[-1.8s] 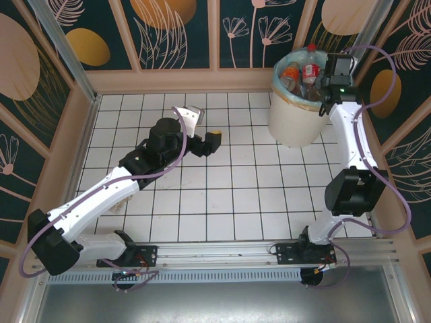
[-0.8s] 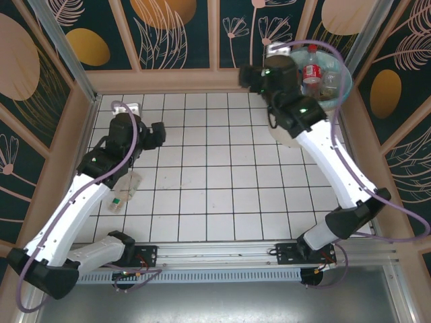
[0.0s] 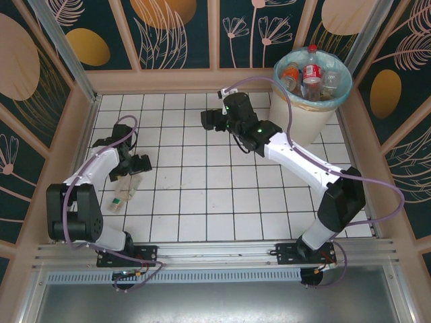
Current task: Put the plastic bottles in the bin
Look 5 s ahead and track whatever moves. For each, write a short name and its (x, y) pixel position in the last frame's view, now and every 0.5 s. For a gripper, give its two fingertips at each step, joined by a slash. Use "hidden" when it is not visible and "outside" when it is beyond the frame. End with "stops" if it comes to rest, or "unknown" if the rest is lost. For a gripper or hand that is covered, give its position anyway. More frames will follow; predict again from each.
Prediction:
clear plastic bottle with green neck band: (125, 191) (126, 192) (127, 195) (127, 199) (127, 199) (126, 198) (120, 195) (111, 191) (102, 183) (93, 163) (112, 131)
robot's left gripper: (121, 176)/(145, 169) (119, 184)/(143, 178) (121, 191)/(142, 186) (121, 168)/(145, 158) (120, 181)/(128, 156) (128, 200)/(132, 176) (128, 201)/(130, 178) (120, 198)/(125, 181) (116, 192)/(122, 179) (108, 177)/(115, 165) (120, 147)/(133, 139)
robot's right gripper: (206, 114)/(228, 110) (206, 113)/(227, 109) (205, 115)/(226, 111) (202, 120)/(222, 115) (206, 127)/(225, 122) (208, 126)/(227, 121) (208, 127)/(227, 122) (207, 131)/(226, 126) (205, 133)/(224, 128) (204, 133)/(222, 129) (206, 130)/(224, 126)

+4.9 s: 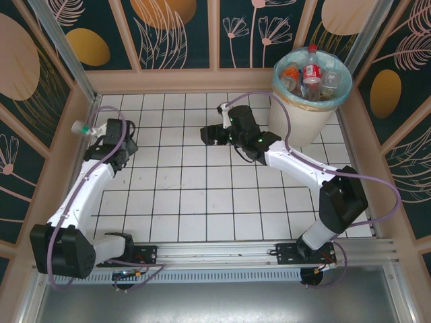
clear plastic bottle with green neck band: (101, 135) (158, 118) (190, 109) (195, 108) (195, 108) (196, 107) (195, 109) (201, 107) (223, 85) (293, 52) (306, 73)
robot's left gripper: (114, 153)/(126, 144) (164, 129)/(179, 130) (196, 126)/(211, 133) (193, 125)/(208, 131) (196, 126)/(210, 133) (197, 124)/(211, 132) (197, 125)/(211, 132) (205, 126)/(218, 134) (200, 120)/(220, 131) (191, 122)/(212, 132) (188, 129)/(210, 139)
robot's right gripper: (204, 131)/(222, 127) (230, 111)/(245, 107) (205, 120)/(214, 109) (199, 117)/(211, 105) (217, 109)/(229, 101) (206, 113)/(217, 106) (202, 119)/(210, 109) (200, 129)/(205, 117) (211, 115)/(220, 107) (297, 52)/(316, 56) (293, 82)/(317, 87)

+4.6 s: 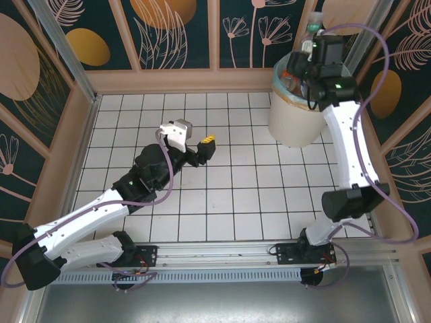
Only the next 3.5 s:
clear plastic bottle with green neck band: (309, 44) (306, 74) (305, 81) stops
robot's left gripper: (191, 125)/(213, 135) (188, 130)/(210, 140) (189, 131)/(211, 140) (185, 130)/(208, 138) (118, 126)/(146, 118) (89, 165)/(112, 151) (95, 156)/(118, 146) (104, 149)/(128, 142)
robot's right gripper: (296, 60)/(315, 65) (293, 81)/(319, 86) (306, 69)/(321, 72) (301, 77)/(318, 81) (298, 92)/(321, 97) (286, 144)/(305, 147) (292, 160)/(310, 162) (297, 148)/(318, 153)

